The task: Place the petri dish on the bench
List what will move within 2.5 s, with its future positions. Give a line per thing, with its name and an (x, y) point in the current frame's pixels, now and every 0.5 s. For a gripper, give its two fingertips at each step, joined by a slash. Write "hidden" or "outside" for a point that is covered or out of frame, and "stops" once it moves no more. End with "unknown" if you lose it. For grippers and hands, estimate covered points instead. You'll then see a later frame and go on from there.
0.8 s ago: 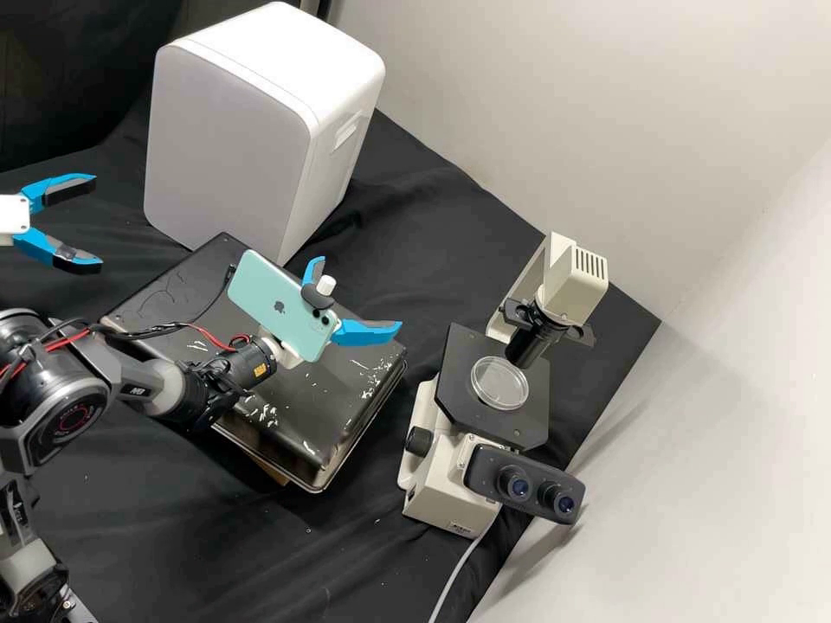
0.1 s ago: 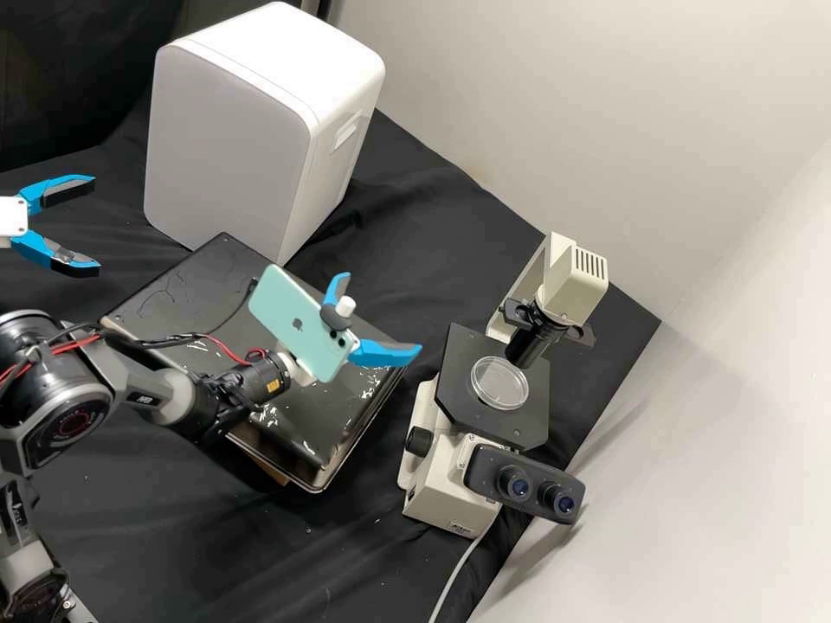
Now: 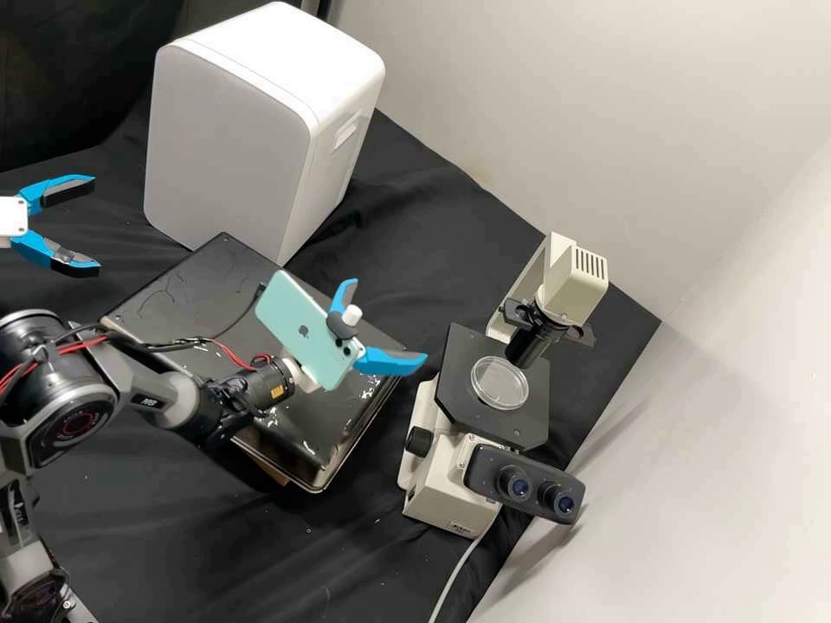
right gripper: (357, 280)/(427, 357) (381, 317)/(445, 399) (395, 322)/(456, 408) (420, 322)/(481, 408) (439, 329)/(500, 414) (455, 337)/(516, 422)

